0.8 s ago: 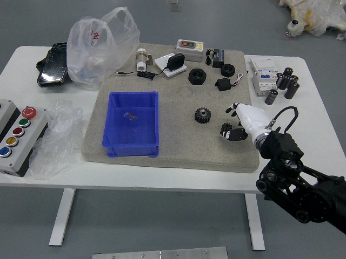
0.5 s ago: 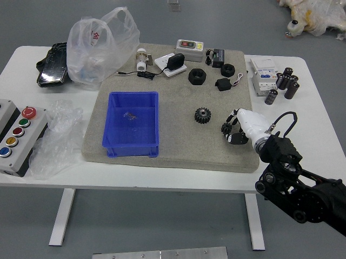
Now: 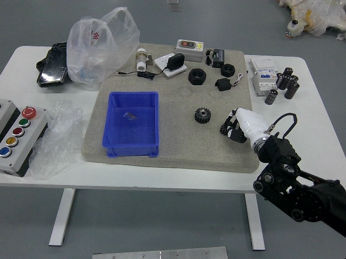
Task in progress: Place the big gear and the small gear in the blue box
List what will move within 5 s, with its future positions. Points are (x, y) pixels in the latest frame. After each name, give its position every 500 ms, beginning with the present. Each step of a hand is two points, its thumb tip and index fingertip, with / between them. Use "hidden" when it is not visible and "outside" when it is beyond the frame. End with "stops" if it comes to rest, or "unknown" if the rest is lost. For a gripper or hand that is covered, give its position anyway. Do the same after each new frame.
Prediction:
small black gear: (224, 130) (225, 129) (225, 129) (225, 129) (226, 126) (211, 117) (167, 116) (147, 125) (152, 132) stops
white and black robot hand: (228, 129)/(225, 124) (229, 117)/(225, 111) (221, 126)/(229, 105) (214, 134)/(231, 103) (223, 132)/(228, 115) (213, 124)/(210, 112) (171, 122)/(165, 110) (154, 120)/(152, 99) (176, 105)/(182, 75) (198, 119)/(208, 91) (198, 123)/(204, 104)

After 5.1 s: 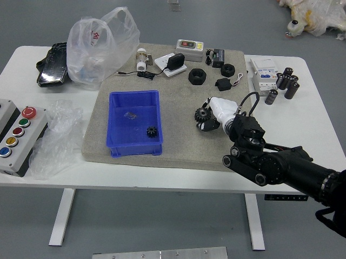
big black gear: (203, 115) (200, 99) (136, 85) (128, 108) (138, 116) (127, 125) (123, 127) stops
white and black robot hand: (198, 124)/(203, 107) (197, 106)/(200, 91) (134, 98)/(132, 76) (128, 119)/(125, 98) (140, 126)/(133, 105) (142, 128)/(136, 98) (168, 94)/(174, 61) (214, 70)/(231, 37) (247, 59)/(270, 28) (247, 50)/(272, 20) (250, 43)/(275, 19)

